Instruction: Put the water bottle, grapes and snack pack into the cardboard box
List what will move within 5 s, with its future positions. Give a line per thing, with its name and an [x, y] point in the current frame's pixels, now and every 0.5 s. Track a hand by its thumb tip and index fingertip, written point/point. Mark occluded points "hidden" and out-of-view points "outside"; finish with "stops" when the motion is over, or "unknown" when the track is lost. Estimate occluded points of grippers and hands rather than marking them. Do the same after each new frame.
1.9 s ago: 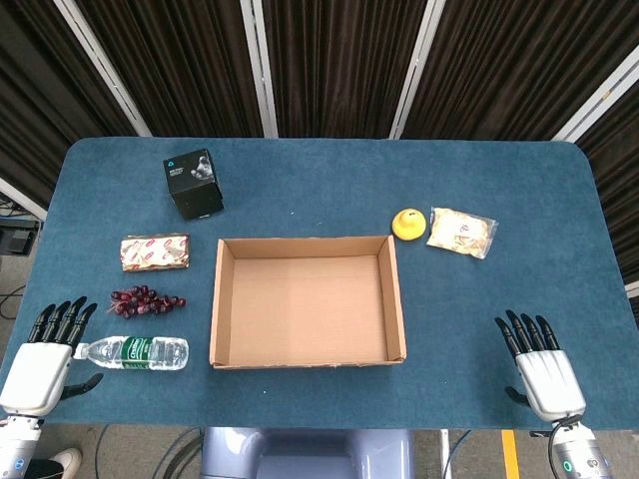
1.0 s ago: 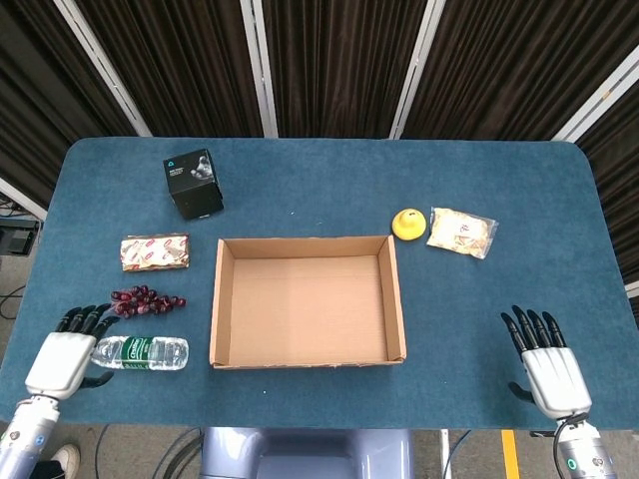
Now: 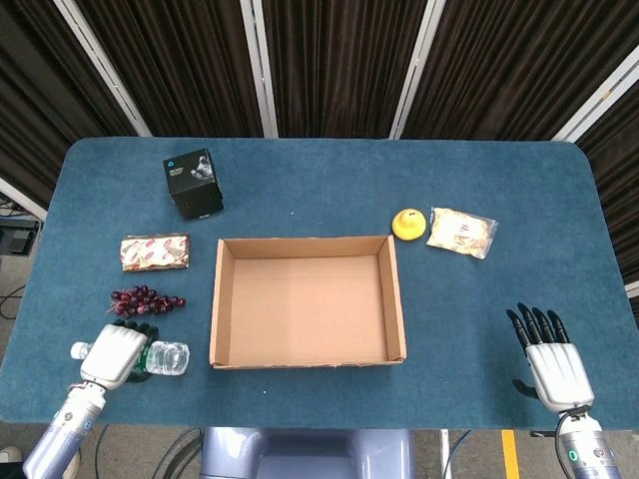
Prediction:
clear water bottle with green label: [134, 356] [129, 355] [217, 319] [300, 301] [312, 319] [324, 302] [330, 288] [330, 289] [325, 300] [317, 320] [310, 338]
bunch of dark red grapes: [144, 301] [144, 301] [144, 301] [144, 301] [144, 301] [144, 301] [144, 301] [144, 301] [143, 301] [139, 299] [126, 287]
gold and red snack pack: [155, 252] [155, 252] [155, 252] [155, 252] [155, 252] [155, 252] [155, 252] [155, 252] [153, 257] [146, 275] [144, 281]
left robot hand: [145, 377]/[157, 333] [135, 379]/[143, 331] [221, 344]/[231, 297] [300, 323]/[313, 279] [283, 347]/[311, 284] [213, 347]/[233, 276] [131, 347]/[137, 289] [126, 330]/[129, 282] [143, 320]/[147, 282] [134, 314]/[142, 284] [132, 304]/[123, 269]
right robot hand: [513, 380]/[507, 310] [511, 384]/[504, 313] [514, 382]/[509, 311] [523, 379]/[520, 307] [522, 380]/[519, 307] [518, 383]/[513, 311] [513, 385]/[505, 314] stops

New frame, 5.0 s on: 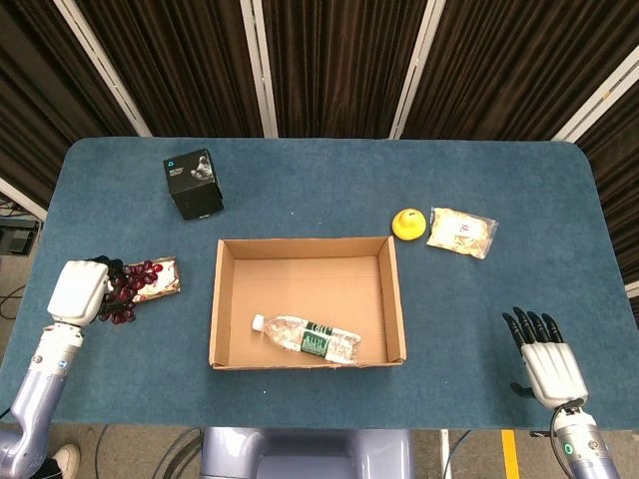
bunch of dark red grapes: [126, 287] [216, 268] [302, 300] stops
gold and red snack pack: [144, 281] [144, 281] [144, 281] [144, 281] [144, 281] [144, 281] [146, 280] [136, 271] [161, 258] [263, 282] [286, 303]
left robot hand: [132, 304]/[123, 269] [218, 286]/[215, 240] [269, 317]/[291, 253] [196, 328]/[205, 254] [122, 328]/[113, 259] [134, 307]/[124, 247] [146, 298]/[138, 256] [143, 285]/[134, 253] [167, 273]/[159, 239] [262, 299]/[271, 254] [253, 323]/[272, 252]
right robot hand: [510, 384]/[503, 313] [512, 385]/[504, 314] [517, 385]/[511, 313] [511, 390]/[501, 318] [499, 392]/[484, 322] [501, 391]/[486, 321] [503, 392]/[489, 322] [504, 394]/[490, 323] [504, 395]/[492, 324] [510, 393]/[500, 321] [513, 393]/[503, 321]

